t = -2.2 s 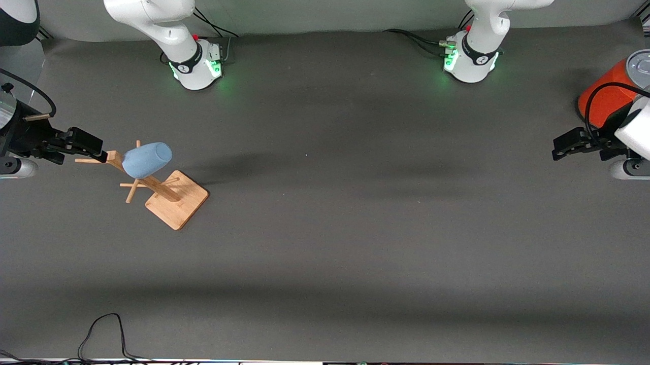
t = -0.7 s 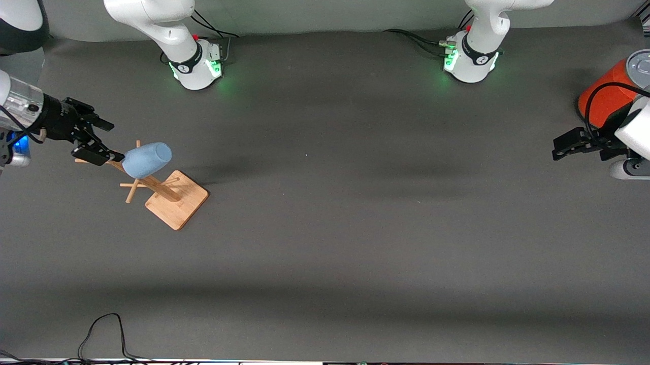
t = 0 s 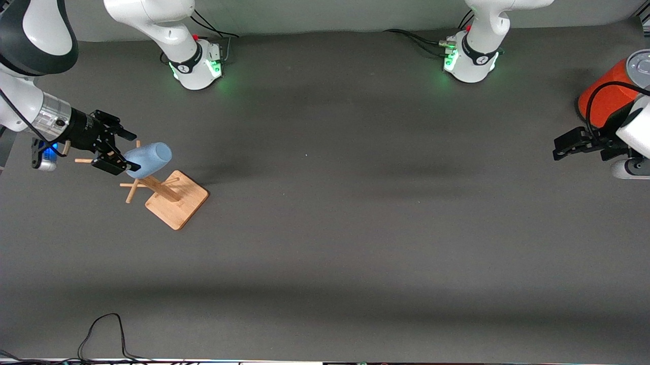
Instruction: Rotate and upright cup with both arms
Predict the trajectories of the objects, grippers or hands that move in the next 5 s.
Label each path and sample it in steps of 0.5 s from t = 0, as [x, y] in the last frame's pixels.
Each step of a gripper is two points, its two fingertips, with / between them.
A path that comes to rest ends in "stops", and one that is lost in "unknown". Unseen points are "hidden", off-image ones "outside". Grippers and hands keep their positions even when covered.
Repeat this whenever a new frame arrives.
light blue cup: [147, 159] [147, 160] [149, 162] [150, 162] [150, 160] [166, 153] [227, 147] [288, 140] [332, 137] [344, 140] [347, 142]
robot's right gripper: [134, 139]/[138, 167] [146, 147]/[149, 175] [149, 151]/[152, 178] [152, 153]/[155, 177] [154, 151]/[156, 174] [154, 146]/[156, 171] [201, 125]/[205, 150] [277, 125]/[285, 149] [330, 128]/[335, 149] [343, 132]/[347, 151] [342, 136]/[348, 154]

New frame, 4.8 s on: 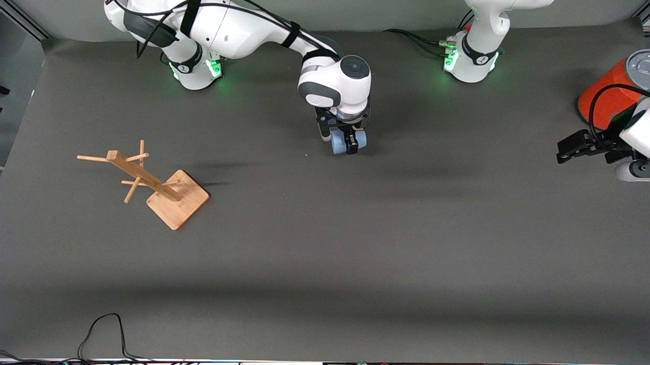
light blue cup: [348, 141] [346, 145] [344, 149] [344, 152] stops
robot's left gripper: [561, 159]/[606, 159] [560, 160]/[606, 160] [564, 159]/[609, 159] [567, 159]/[612, 159] [564, 159]/[609, 159] [557, 159]/[602, 159] [521, 156]/[565, 156] [458, 147]/[500, 147] [394, 137]/[433, 134] [341, 139]/[375, 132] [326, 142]/[352, 132]
robot's right gripper: [343, 133]/[349, 152] [341, 137]/[346, 155] [338, 139]/[344, 159] [340, 140]/[347, 162] [346, 137]/[354, 160] [313, 143]/[327, 169] [247, 156]/[268, 179] [168, 164]/[197, 179] [110, 161]/[143, 169] [86, 162]/[120, 165] [87, 162]/[122, 164]

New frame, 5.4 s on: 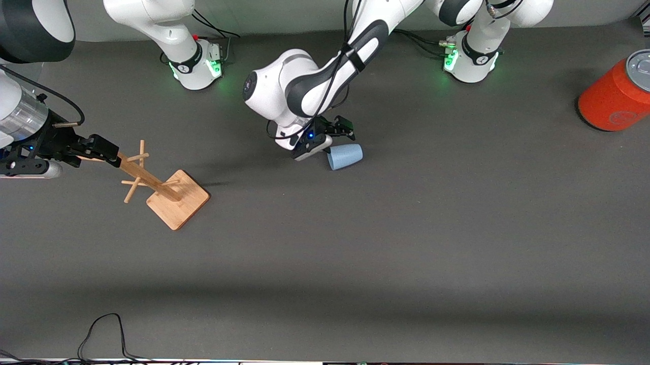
light blue cup: [345, 156] [345, 156] [345, 156] [345, 156] [345, 156] [345, 156] [344, 158] [342, 159] [346, 160] [359, 156] [380, 150]
robot's left gripper: [331, 150]/[353, 138] [329, 158]/[351, 145] [325, 164]/[347, 151] [334, 161]/[353, 148] [340, 159]/[358, 146] [339, 159]/[357, 146] [346, 157]/[354, 152] [349, 154]/[351, 152] [348, 156]/[350, 155] [372, 154]/[375, 153] [393, 148]/[396, 147]

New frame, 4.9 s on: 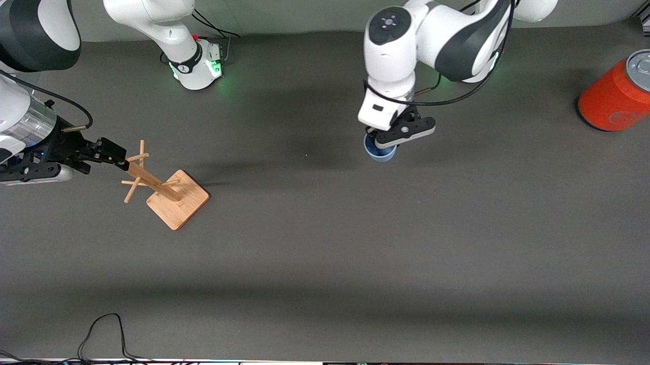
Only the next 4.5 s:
light blue cup: [381, 148] [378, 156] [375, 164] [372, 172] stops
robot's left gripper: [392, 145]/[395, 145] [391, 158]/[394, 158] [382, 171]/[385, 171] [380, 175]/[382, 175] [372, 174]/[391, 174] [369, 169]/[397, 168] [392, 144]/[423, 144] [482, 150]/[519, 147] [543, 154]/[583, 153] [546, 147]/[588, 148]

